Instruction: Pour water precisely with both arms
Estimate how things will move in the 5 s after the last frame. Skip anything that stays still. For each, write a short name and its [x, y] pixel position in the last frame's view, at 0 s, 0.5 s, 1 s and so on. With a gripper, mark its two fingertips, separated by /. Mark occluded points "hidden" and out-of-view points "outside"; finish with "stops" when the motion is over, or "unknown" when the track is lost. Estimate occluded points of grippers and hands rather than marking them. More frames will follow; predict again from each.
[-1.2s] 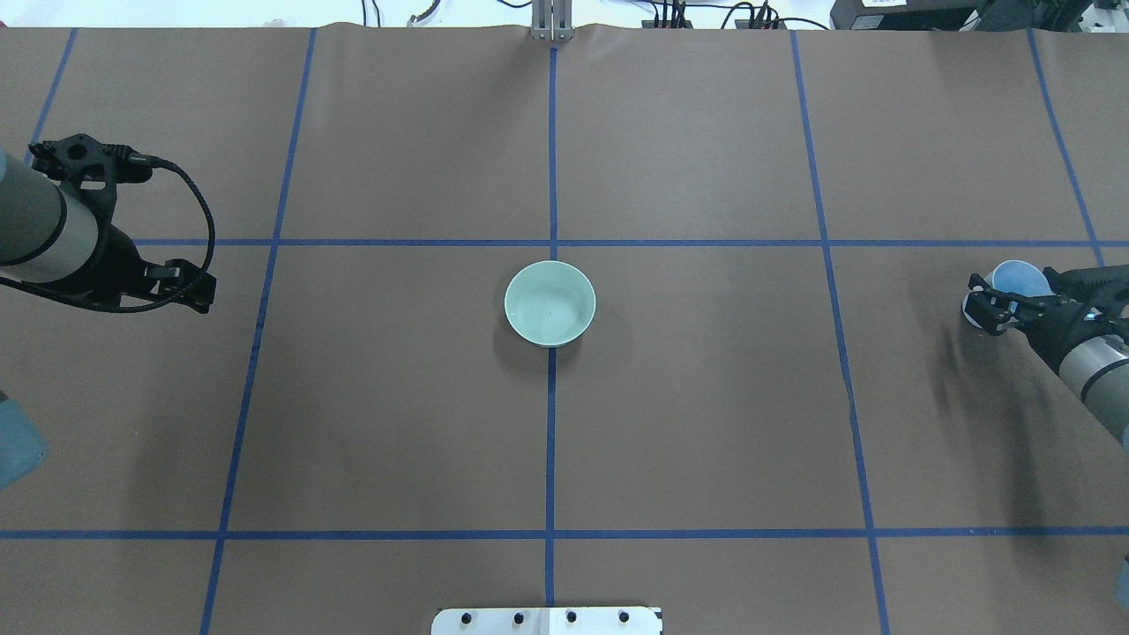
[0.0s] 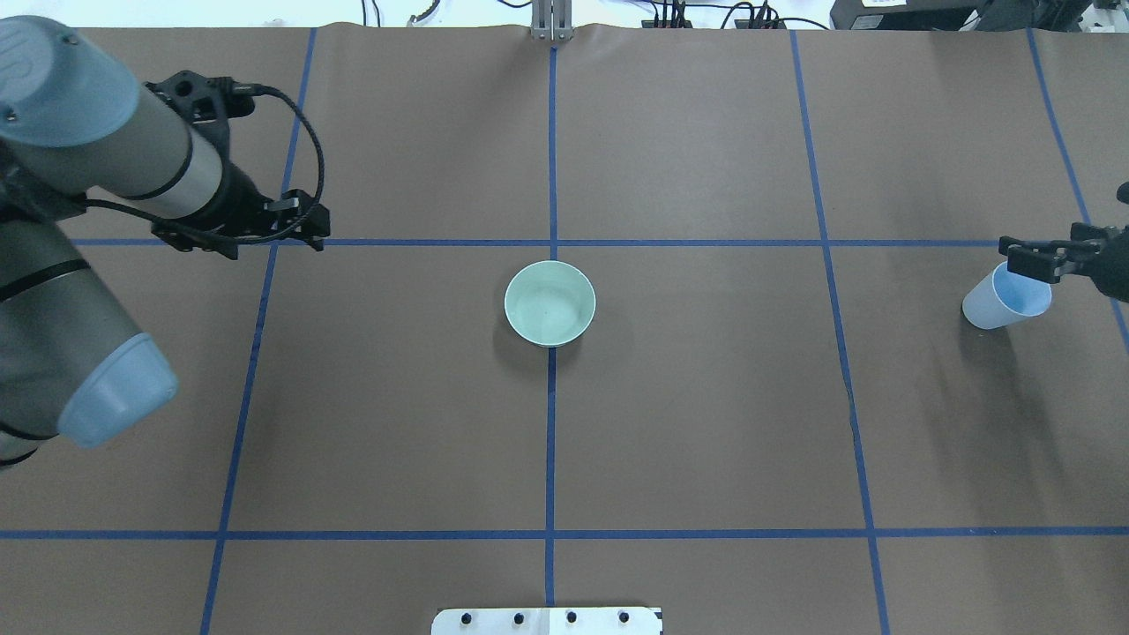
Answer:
pale green bowl: [550, 303] [550, 303] [550, 303] [549, 303] [513, 282] [476, 262] [382, 279] [252, 321] [145, 356] [139, 363] [133, 370]
robot's left gripper: [238, 249]/[316, 242] [406, 236]/[475, 218] [464, 283]/[525, 267] [478, 311]/[535, 298] [503, 309]/[518, 305] [484, 275]/[485, 274] [301, 271]/[302, 271] [162, 326]/[163, 325] [87, 364]/[90, 364] [36, 363]/[77, 357] outside
robot's right gripper: [995, 242]/[1061, 229] [1056, 181]/[1124, 162] [1095, 170]/outside [1108, 175]/outside [1112, 182]/outside [1113, 188]/outside [1110, 209]/outside [1113, 207]/outside [1117, 203]/outside [1124, 207]/outside outside

